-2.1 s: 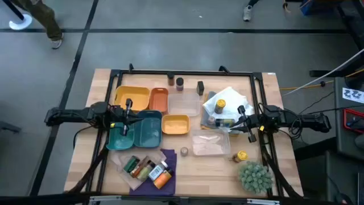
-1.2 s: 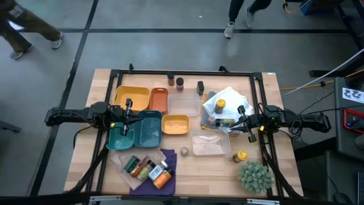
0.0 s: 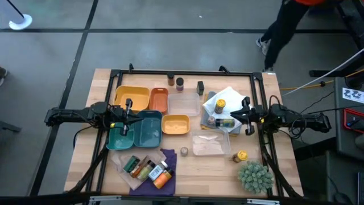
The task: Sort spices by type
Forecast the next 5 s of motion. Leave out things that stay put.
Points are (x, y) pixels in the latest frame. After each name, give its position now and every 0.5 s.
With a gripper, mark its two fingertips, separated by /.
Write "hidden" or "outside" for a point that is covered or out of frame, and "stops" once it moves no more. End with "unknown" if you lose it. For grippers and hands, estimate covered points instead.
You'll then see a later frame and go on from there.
robot's right gripper: (230, 115)/(230, 113) (231, 110)/(231, 103) (233, 103)/(236, 94) (226, 99)/(232, 91) (221, 98)/(228, 91) (215, 98)/(222, 92) (214, 100)/(222, 93) (218, 105)/(225, 97) stops

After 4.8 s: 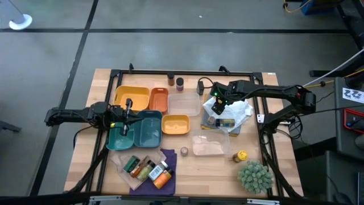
yellow-capped spice jar: (220, 106) (220, 106) (220, 106) (220, 106) (219, 105) (216, 104) (208, 94) (201, 96) (195, 97) (192, 98) (191, 98)
robot's right gripper: (218, 106)/(224, 99) (218, 106)/(226, 99) (220, 106)/(228, 99) (219, 106)/(226, 99) (217, 107)/(224, 101) (215, 105)/(221, 100) (203, 91)/(208, 86) (193, 95)/(198, 89) (192, 99)/(197, 94) (190, 100)/(196, 93) (189, 97)/(195, 90)

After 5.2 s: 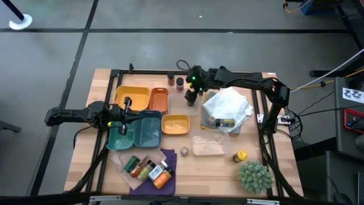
robot's left gripper: (143, 117)/(143, 117) (139, 97)/(139, 100) (137, 84)/(140, 88) (152, 73)/(156, 76) (166, 64)/(170, 67) (170, 71)/(173, 75) (170, 70)/(173, 75) (169, 70)/(173, 76) (167, 73)/(172, 79) (170, 73)/(174, 79) (172, 73)/(176, 80)
robot's right gripper: (187, 93)/(193, 85) (192, 83)/(198, 74) (203, 80)/(209, 71) (207, 88)/(214, 80) (206, 92)/(212, 83) stops

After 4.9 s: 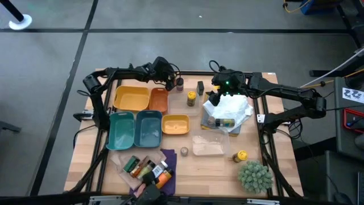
black-capped brown spice jar: hidden hidden (165, 79) (149, 82) (143, 90) (143, 93) stops
robot's left gripper: (171, 74)/(175, 81) (173, 73)/(176, 78) (167, 68)/(171, 73) (148, 74)/(152, 79) (142, 84)/(147, 89) (142, 87)/(147, 91) (141, 89)/(146, 93) (141, 89)/(147, 93) (141, 89)/(147, 94) (141, 89)/(147, 94) (143, 87)/(149, 92)

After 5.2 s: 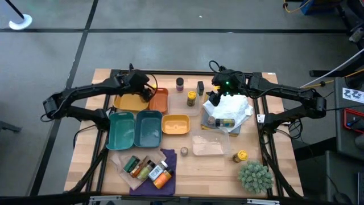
black-capped purple spice jar: (180, 84) (180, 84) (180, 84) (180, 84) (180, 85) (180, 86) (180, 86) (179, 87) (159, 84) (141, 87) (136, 91)
robot's left gripper: (145, 83)/(151, 89) (165, 69)/(170, 75) (175, 74)/(180, 81) (180, 79)/(184, 86) (179, 77)/(183, 84) (179, 79)/(183, 86) (183, 78)/(187, 85) (182, 78)/(185, 83) (163, 68)/(167, 74) (131, 76)/(137, 80) (130, 84)/(136, 86)

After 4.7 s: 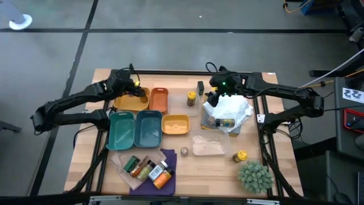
robot's left gripper: (129, 80)/(136, 83) (131, 84)/(137, 86) (130, 87)/(137, 88) (131, 85)/(139, 87) (133, 76)/(140, 80) (139, 79)/(145, 82) (141, 81)/(148, 85) stops
robot's right gripper: (205, 94)/(211, 85) (204, 95)/(209, 86) (204, 95)/(209, 86) (204, 95)/(209, 86) (204, 94)/(210, 85) (203, 80)/(211, 74) (201, 80)/(209, 75) (198, 84)/(206, 80) (198, 86)/(206, 82) (200, 86)/(205, 84) (200, 84)/(204, 82)

